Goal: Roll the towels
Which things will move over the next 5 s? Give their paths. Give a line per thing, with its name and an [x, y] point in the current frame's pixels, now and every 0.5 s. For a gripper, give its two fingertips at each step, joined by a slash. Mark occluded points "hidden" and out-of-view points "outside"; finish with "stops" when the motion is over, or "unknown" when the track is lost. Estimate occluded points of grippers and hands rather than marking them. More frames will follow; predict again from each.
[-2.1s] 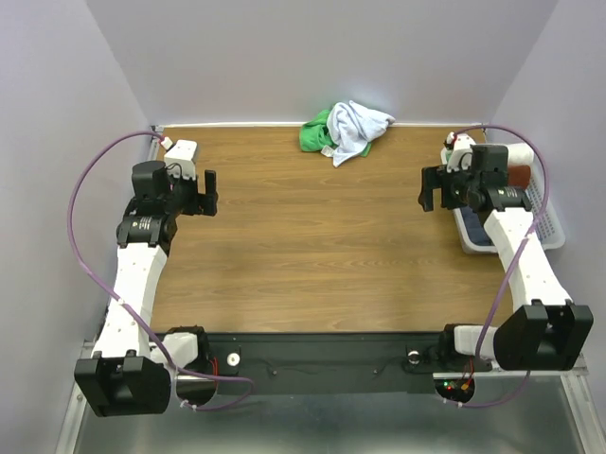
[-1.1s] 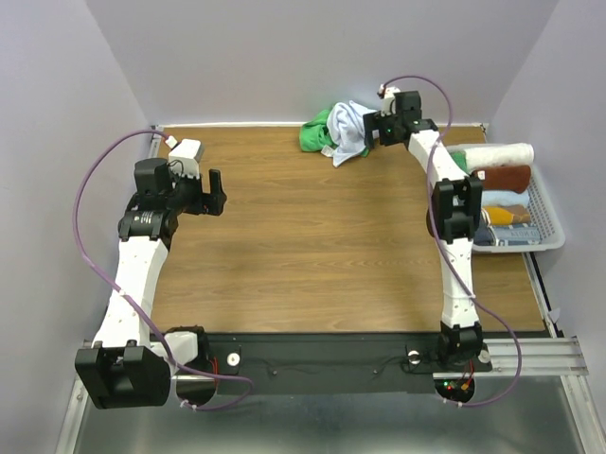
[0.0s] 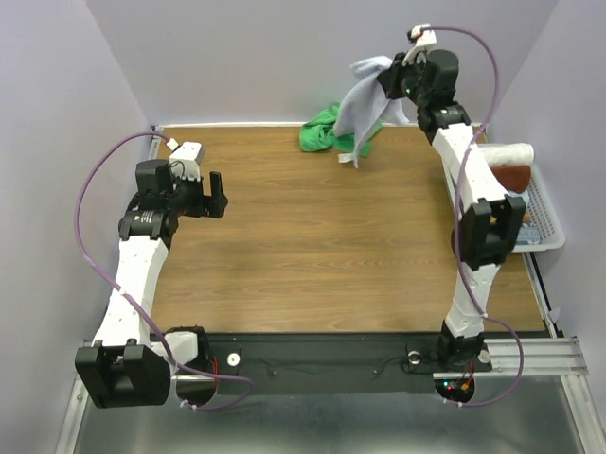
light blue towel: [365, 106] [344, 141] [343, 203] [343, 203] [343, 207] [328, 218] [321, 222] [321, 221] [318, 207] [314, 184] [320, 197]
robot's left gripper: [196, 195]/[226, 200] [202, 185]/[232, 195] [230, 192]/[252, 207] [279, 215]/[295, 231] [297, 230]/[297, 230] [259, 211]/[259, 211] [258, 221]/[258, 221] [259, 221]/[259, 221] [250, 217]/[250, 217] [237, 180]/[237, 180] [237, 199]/[237, 199]
robot's right gripper: [377, 76]/[377, 76] [360, 98]/[360, 98] [368, 190]/[368, 190] [378, 189]/[378, 189] [374, 207]/[374, 207] [358, 240]/[376, 235] [336, 201]/[350, 193] [318, 234]/[333, 224] [333, 206]/[333, 206] [417, 137]/[417, 137] [414, 162]/[414, 162]

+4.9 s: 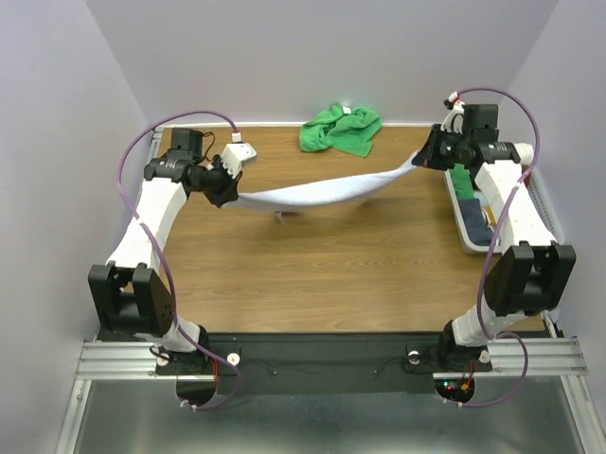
light blue towel: [322, 193] [311, 215] [317, 212] [317, 212] [325, 208] [345, 197] [333, 212] [337, 246] [325, 233] stops
robot's left gripper: [237, 196]/[237, 196] [243, 200]/[243, 200] [242, 193]/[252, 204] [292, 236]/[297, 247] [298, 248]/[299, 249] [264, 195]/[264, 195] [248, 209]/[248, 209] [256, 217]/[256, 217] [236, 184]/[258, 198] [243, 223]/[246, 226] [245, 251]/[247, 254]
robot's right gripper: [414, 160]/[414, 160] [408, 170]/[408, 170] [400, 182]/[400, 182] [400, 187]/[400, 187] [401, 187]/[401, 187] [411, 165]/[411, 165] [434, 171]/[434, 171] [412, 195]/[412, 195] [386, 177]/[406, 179] [398, 228]/[400, 228] [406, 262]/[407, 262]

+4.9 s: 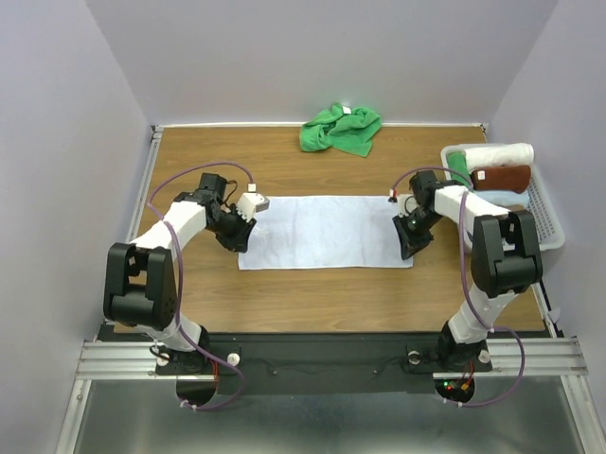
robot's left gripper: [244, 247]/[247, 250] [240, 260]/[240, 261] [229, 265]/[229, 265] [231, 237]/[240, 247] [231, 186]/[244, 196] [232, 195]/[245, 203] [233, 196]/[244, 203] [233, 193]/[245, 200] [237, 194]/[247, 200] [242, 193]/[244, 194] [239, 195]/[248, 200]
robot's right gripper: [403, 258]/[405, 258] [406, 263]/[409, 262] [401, 266]/[406, 263] [373, 246]/[390, 236] [392, 180]/[405, 175] [389, 194]/[398, 190] [390, 196]/[396, 193] [394, 197]/[396, 196] stops

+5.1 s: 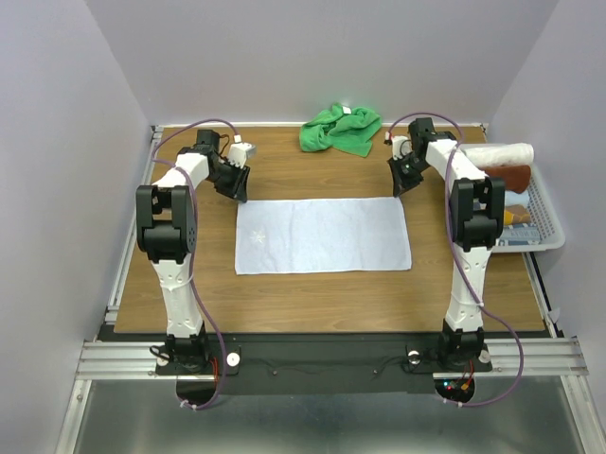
light blue towel: [322, 236] [321, 234] [320, 234] [320, 245] [321, 254] [322, 255] [322, 256] [323, 257] [323, 259] stops
robot's left gripper: [241, 197]/[246, 200] [240, 196]/[240, 196] [236, 191]/[236, 191] [233, 230]/[233, 230] [238, 261]/[238, 261] [239, 262]/[239, 262] [239, 257]/[239, 257] [241, 264]/[241, 264] [241, 265]/[241, 265] [241, 262]/[241, 262] [241, 274]/[241, 274]
robot's right gripper: [396, 195]/[396, 195] [397, 194]/[397, 194] [401, 190]/[401, 190] [404, 215]/[404, 215] [404, 246]/[404, 246] [404, 253]/[404, 253] [405, 248]/[405, 248] [405, 253]/[405, 253] stops

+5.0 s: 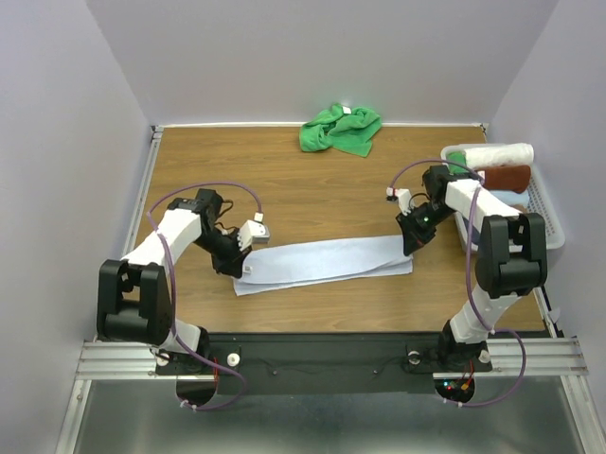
light blue towel: [323, 263] [323, 264] [322, 264] [318, 258] [307, 237] [305, 237] stops
robot's left gripper: [242, 276]/[242, 276] [244, 280]/[246, 289] [248, 258]/[250, 263] [243, 250]/[244, 251] [251, 166]/[258, 173] [260, 181]/[265, 183] [268, 194]/[271, 195] [272, 177]/[281, 182] [271, 163]/[280, 175] [309, 259]/[312, 273] [333, 298]/[334, 313]
robot's right gripper: [405, 254]/[405, 254] [401, 255]/[409, 248] [397, 234]/[400, 231] [395, 257]/[397, 255] [357, 285]/[361, 282] [354, 258]/[356, 257] [355, 282]/[356, 282] [337, 291]/[340, 289] [342, 301]/[343, 301] [332, 270]/[338, 267] [369, 229]/[388, 229]

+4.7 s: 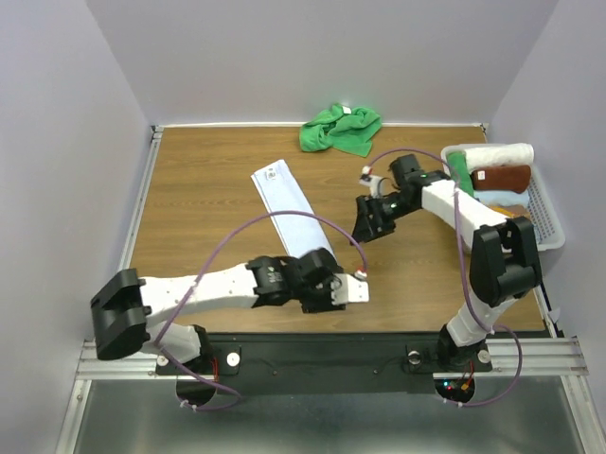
robot's left gripper: [324, 284]/[325, 301] [340, 294]/[341, 310] [338, 302]/[339, 307] [339, 308]/[339, 308] [337, 268]/[337, 268] [318, 233]/[318, 233] [309, 222]/[309, 222] [305, 221]/[305, 221] [302, 212]/[306, 222] [286, 199]/[293, 208] [294, 218]/[300, 223]
robot's right gripper: [350, 243]/[363, 241] [369, 228]/[388, 228] [370, 229]/[388, 228] [373, 227]/[391, 228] [374, 225]/[393, 225] [374, 225]/[393, 226] [373, 226]/[392, 227] [373, 227]/[391, 227] [373, 228]/[391, 229] [356, 241]/[367, 244] [332, 253]/[339, 254]

